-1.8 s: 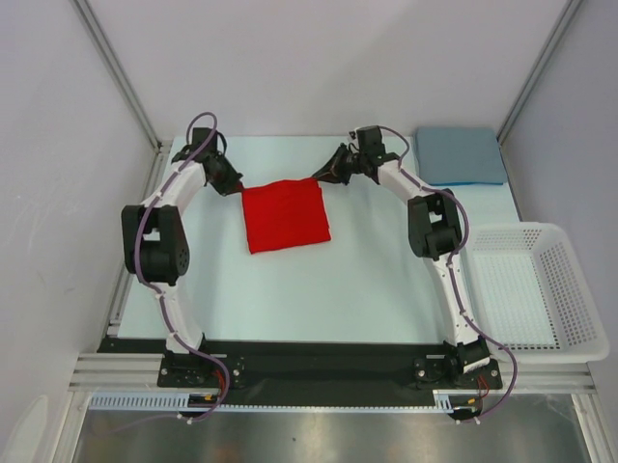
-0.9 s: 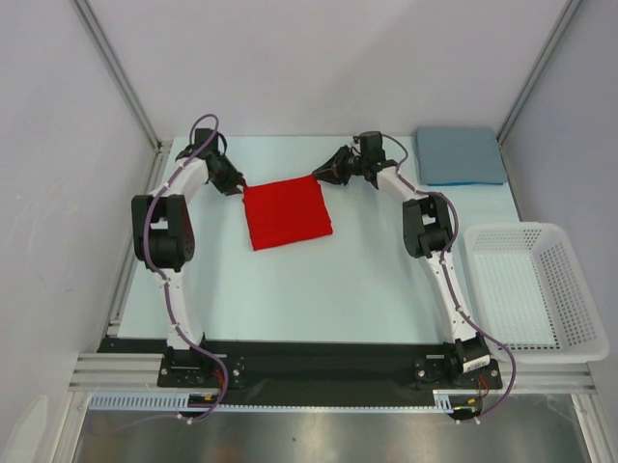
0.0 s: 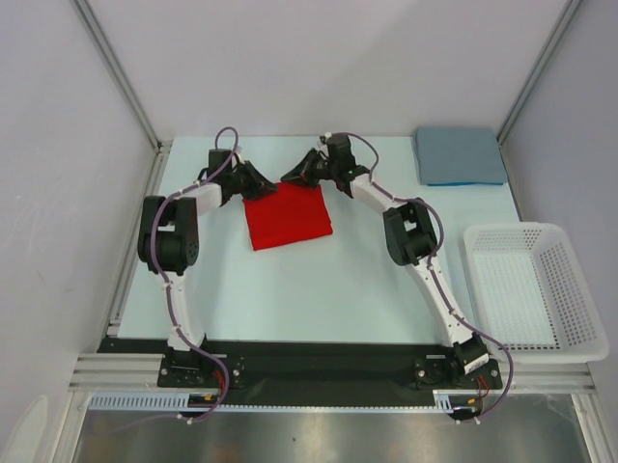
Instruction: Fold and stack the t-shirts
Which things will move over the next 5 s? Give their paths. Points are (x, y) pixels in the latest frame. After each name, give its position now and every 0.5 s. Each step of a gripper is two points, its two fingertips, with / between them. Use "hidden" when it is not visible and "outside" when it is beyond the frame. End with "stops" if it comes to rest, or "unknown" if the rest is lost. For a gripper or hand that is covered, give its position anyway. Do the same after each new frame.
robot's left gripper: (276, 189)/(277, 188) (271, 192)/(271, 192) (259, 182)/(262, 180) (276, 235)/(277, 234) (273, 247)/(273, 247) (267, 250)/(267, 250) (264, 252)/(274, 248) (312, 244)/(329, 258) (322, 234)/(329, 248) (319, 232)/(319, 232) (317, 224)/(317, 224)
robot's right gripper: (283, 180)/(283, 180) (308, 177)/(308, 177) (330, 171)/(331, 172) (283, 213)/(283, 213) (295, 242)/(295, 242) (318, 239)/(318, 239) (352, 233)/(358, 237) (379, 214)/(393, 222) (389, 213)/(402, 222) (387, 213)/(400, 223) (361, 208)/(372, 222)

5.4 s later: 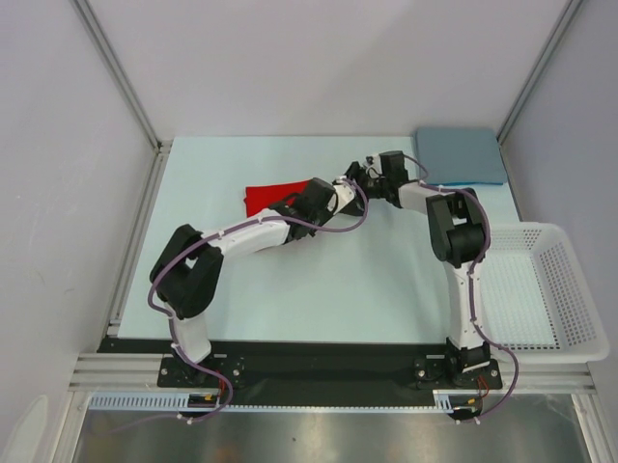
red t-shirt: (288, 213) (289, 214) (290, 215) (294, 216) (323, 209) (373, 192) (412, 171) (425, 152) (433, 143) (437, 140) (441, 137)
robot's left gripper: (312, 217)/(312, 217) (309, 217)/(309, 217) (307, 218)/(307, 218) (307, 221)/(311, 225) (288, 235)/(298, 240) (280, 268)/(288, 273) (283, 277)/(289, 281) stops
robot's right gripper: (326, 194)/(335, 210) (307, 200)/(318, 215) (308, 199)/(318, 210) (314, 201)/(314, 201) (346, 196)/(346, 196) (396, 161)/(396, 161) (428, 138)/(428, 138) (431, 118)/(431, 118) (439, 107)/(439, 107) (444, 108)/(444, 108) (448, 102)/(448, 102)

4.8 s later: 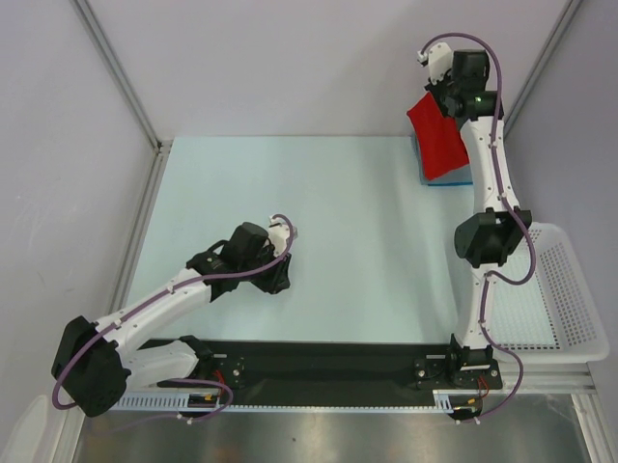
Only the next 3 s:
red t-shirt: (441, 136) (441, 139) (443, 145) (447, 148) (449, 150) (453, 152) (455, 155)
robot's left gripper: (283, 280)/(289, 284) (284, 280)/(289, 284) (282, 280)/(288, 283) (283, 281)/(289, 284) (284, 278)/(290, 281) (288, 270)/(293, 272) (286, 267)/(290, 270)
robot's right gripper: (447, 101)/(447, 101) (446, 104)/(446, 104) (446, 116)/(446, 116) (461, 114)/(461, 114) (474, 117)/(474, 117) (481, 126)/(481, 126) (481, 130)/(508, 122)

